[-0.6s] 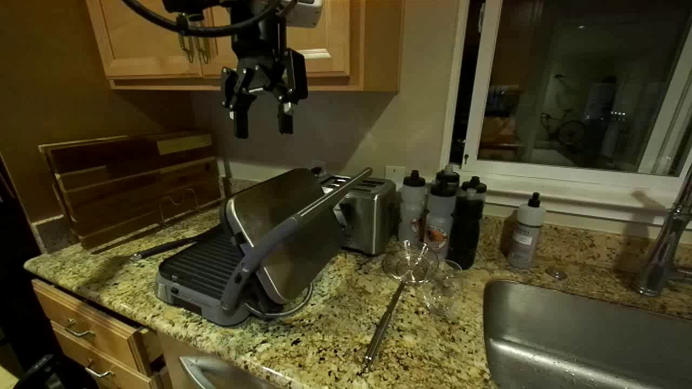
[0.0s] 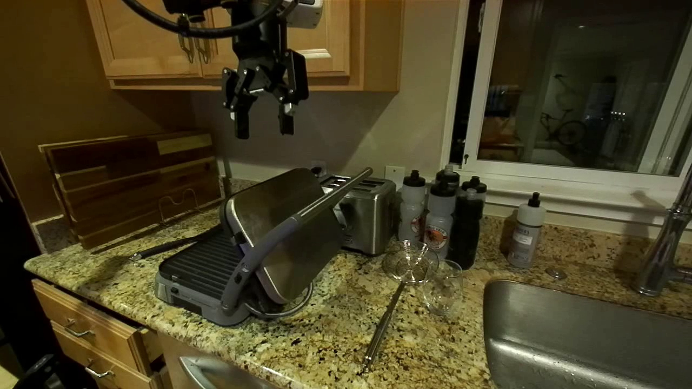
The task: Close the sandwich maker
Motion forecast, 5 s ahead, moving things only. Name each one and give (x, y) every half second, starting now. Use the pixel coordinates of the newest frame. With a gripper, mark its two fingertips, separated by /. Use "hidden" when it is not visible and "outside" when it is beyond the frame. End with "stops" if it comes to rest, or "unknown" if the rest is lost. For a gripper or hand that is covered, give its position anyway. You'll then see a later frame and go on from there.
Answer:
silver and gray sandwich maker: (255, 247) (255, 247) (255, 247) (255, 247) (255, 247) (255, 247) (254, 246) (254, 246) (252, 245) (245, 242) (238, 240)
gripper: (286, 133)/(245, 137) (326, 156)/(288, 158) (358, 177)/(320, 179) (370, 193)/(331, 193) (361, 204)/(333, 201) (349, 202)/(339, 201) (344, 203)/(340, 202) (344, 203)/(340, 202) (338, 202)/(334, 201) (309, 188)/(305, 188) (266, 178)/(262, 178)

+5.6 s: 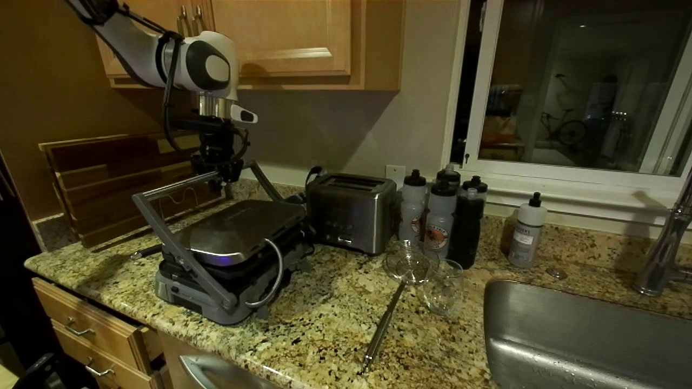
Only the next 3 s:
gripper: (219, 195)/(216, 194) (214, 206)/(211, 205) (216, 211)/(213, 210) (220, 210)/(217, 209) (221, 213)/(208, 210) (220, 206)/(190, 200) (218, 188)/(186, 182)

